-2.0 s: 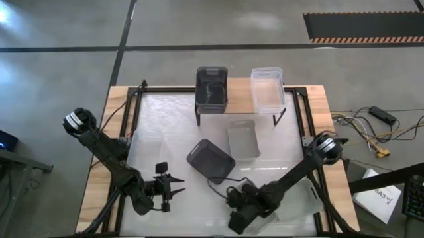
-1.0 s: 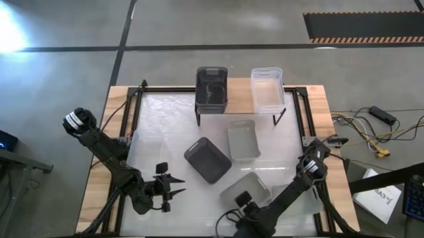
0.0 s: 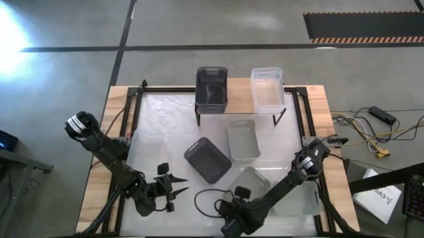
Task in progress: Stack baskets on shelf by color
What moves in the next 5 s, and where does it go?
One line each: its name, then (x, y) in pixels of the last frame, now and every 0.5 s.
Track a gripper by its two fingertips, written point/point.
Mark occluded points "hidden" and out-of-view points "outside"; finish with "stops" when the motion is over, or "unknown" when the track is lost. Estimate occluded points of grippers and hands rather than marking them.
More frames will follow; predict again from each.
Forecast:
light gray basket: (247, 190) (239, 189) (243, 156) (245, 134) (244, 139) (243, 132) (244, 140) (244, 145) stops
light gray basket: (243, 140) (243, 140) (243, 140) (243, 140) (243, 140) (243, 140) (244, 143) (244, 148) stops
robot's left gripper: (187, 181)/(188, 187) (190, 183)/(191, 189) (190, 181)/(192, 187) (191, 181)/(192, 187) (191, 181)/(192, 187) (191, 181)/(192, 187) (191, 181)/(192, 187) (191, 181)/(192, 187) (191, 183)/(192, 189) (193, 185)/(194, 191) (175, 173)/(176, 179)
robot's right gripper: (230, 211)/(232, 205) (255, 226)/(255, 226) (249, 175)/(249, 175) (252, 154)/(252, 154) (248, 163)/(248, 163) (245, 152)/(245, 152) (245, 159)/(245, 159) (243, 172)/(242, 166) (254, 174)/(254, 170) (250, 211)/(250, 209) (249, 217)/(249, 215)

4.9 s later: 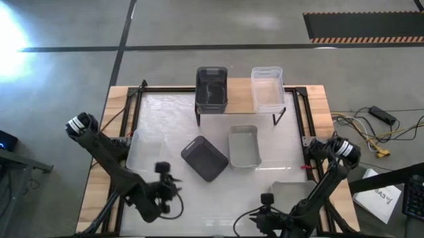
clear plastic basket: (146, 149) (146, 149) (146, 149) (150, 158) (164, 179) (179, 194) (185, 194) (189, 194) (188, 191) (192, 185) (224, 175)
robot's left gripper: (182, 181)/(182, 187) (152, 174)/(152, 180) (143, 162)/(143, 171) (150, 186)/(150, 187) (165, 208)/(165, 208) (188, 223)/(188, 224) (203, 212)/(202, 221) (178, 197)/(179, 206) (169, 191)/(172, 198) (173, 189)/(175, 196) (174, 187)/(177, 193)
robot's right gripper: (250, 217)/(250, 216) (255, 222)/(255, 220) (256, 221)/(256, 219) (255, 219)/(255, 217) (254, 218)/(254, 216) (249, 212)/(249, 210) (235, 209)/(235, 205) (203, 222)/(201, 212) (194, 223)/(192, 213) (199, 216)/(199, 216) (230, 221)/(230, 221)

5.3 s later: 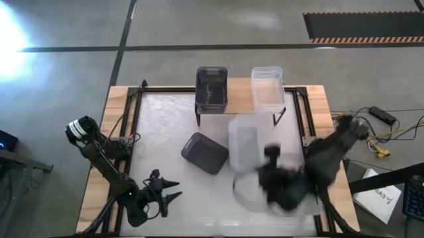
clear plastic basket: (251, 142) (270, 78) (270, 74) (271, 73) (271, 78) (271, 82) (270, 84) (269, 85) (268, 86) (266, 88) (264, 90)
robot's left gripper: (180, 184)/(182, 192) (186, 179)/(189, 187) (188, 178)/(190, 185) (188, 178)/(190, 186) (188, 178)/(191, 186) (188, 178)/(191, 186) (188, 177)/(191, 185) (188, 177)/(191, 185) (191, 179)/(193, 187) (197, 180)/(200, 189) (200, 180)/(202, 188)
robot's right gripper: (252, 170)/(252, 170) (268, 107)/(268, 107) (272, 96)/(272, 96) (276, 101)/(276, 101) (276, 102)/(276, 100) (276, 101)/(276, 96) (278, 103)/(279, 95) (269, 96)/(272, 90) (243, 114)/(243, 113) (248, 149)/(248, 149) (247, 115)/(247, 115)

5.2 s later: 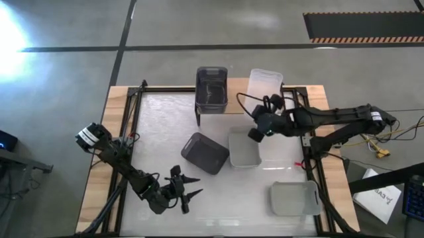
light gray basket: (296, 199) (296, 199) (296, 199) (296, 199) (296, 199) (297, 199) (284, 198) (265, 187) (248, 146) (252, 138) (252, 141)
robot's right gripper: (253, 112)/(253, 112) (268, 108)/(268, 108) (274, 106)/(274, 105) (271, 116)/(271, 116) (277, 184)/(277, 184) (295, 218)/(295, 211) (289, 220)/(289, 219) (257, 205)/(257, 205) (244, 137)/(244, 137) (238, 132)/(239, 132) (236, 135)/(238, 134)

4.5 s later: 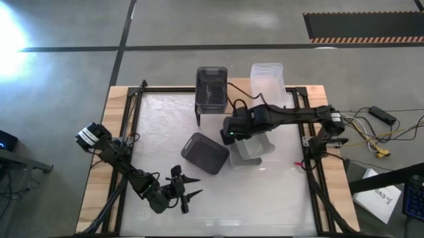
light gray basket: (244, 146) (244, 146) (244, 146) (244, 146) (244, 146) (244, 146) (244, 146) (244, 143) (242, 135) (242, 123) (242, 122)
light gray basket: (244, 150) (244, 150) (244, 150) (244, 150) (244, 150) (244, 150) (244, 150) (243, 147) (242, 138) (242, 127) (242, 125)
light gray basket: (252, 138) (252, 141) (249, 137) (247, 138) (245, 140) (243, 142) (244, 145) (243, 142) (242, 133) (242, 121) (242, 119)
robot's right gripper: (238, 132)/(239, 132) (236, 135)/(238, 134) (244, 160)/(245, 153) (255, 168)/(254, 160) (256, 162)/(256, 159) (247, 164)/(247, 164) (250, 167)/(249, 166) (248, 175)/(247, 166) (243, 153)/(243, 148) (240, 143)/(241, 136) (245, 162)/(246, 158)

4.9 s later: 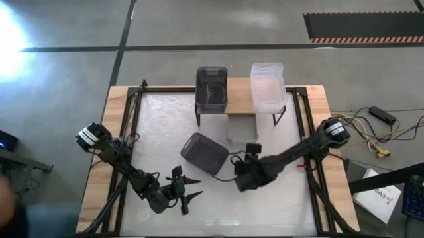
light gray basket: (242, 123) (240, 118) (238, 112) stops
light gray basket: (242, 126) (240, 121) (238, 115) stops
light gray basket: (242, 120) (240, 115) (238, 109) stops
black basket: (205, 153) (205, 153) (201, 153) (199, 152) (198, 151) (198, 151) (208, 155) (215, 158) (215, 158) (209, 158) (217, 154)
robot's left gripper: (201, 182)/(203, 191) (201, 182)/(203, 191) (202, 183)/(203, 191) (202, 183)/(204, 192) (191, 179)/(193, 188) (166, 142)/(171, 147) (194, 190)/(194, 191) (195, 186)/(194, 189) (200, 162)/(193, 169) (194, 171)/(194, 171) (205, 183)/(205, 183)
robot's right gripper: (244, 163)/(244, 158) (242, 141)/(242, 141) (233, 134)/(233, 134) (226, 125)/(226, 125) (226, 160)/(226, 160) (243, 194)/(243, 194) (246, 195)/(246, 195) stops

